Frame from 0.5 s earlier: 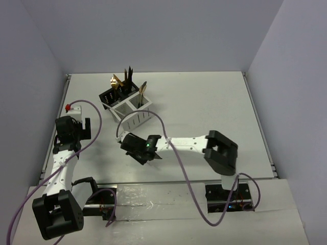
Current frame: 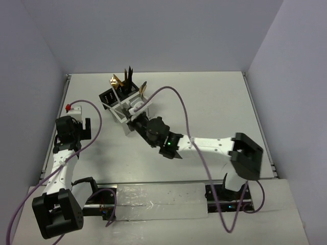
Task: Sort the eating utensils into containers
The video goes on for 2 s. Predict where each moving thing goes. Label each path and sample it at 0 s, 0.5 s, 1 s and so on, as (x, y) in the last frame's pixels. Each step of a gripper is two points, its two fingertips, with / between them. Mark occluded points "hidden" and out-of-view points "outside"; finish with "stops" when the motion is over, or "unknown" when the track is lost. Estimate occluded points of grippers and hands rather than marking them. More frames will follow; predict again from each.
white chopstick: (120, 103) (118, 93) (114, 105) (113, 109) (113, 109)
robot's right gripper: (123, 109)/(123, 109) (122, 96)/(122, 96) (120, 109)/(130, 102) (157, 96)/(174, 90) (204, 118)/(219, 124)

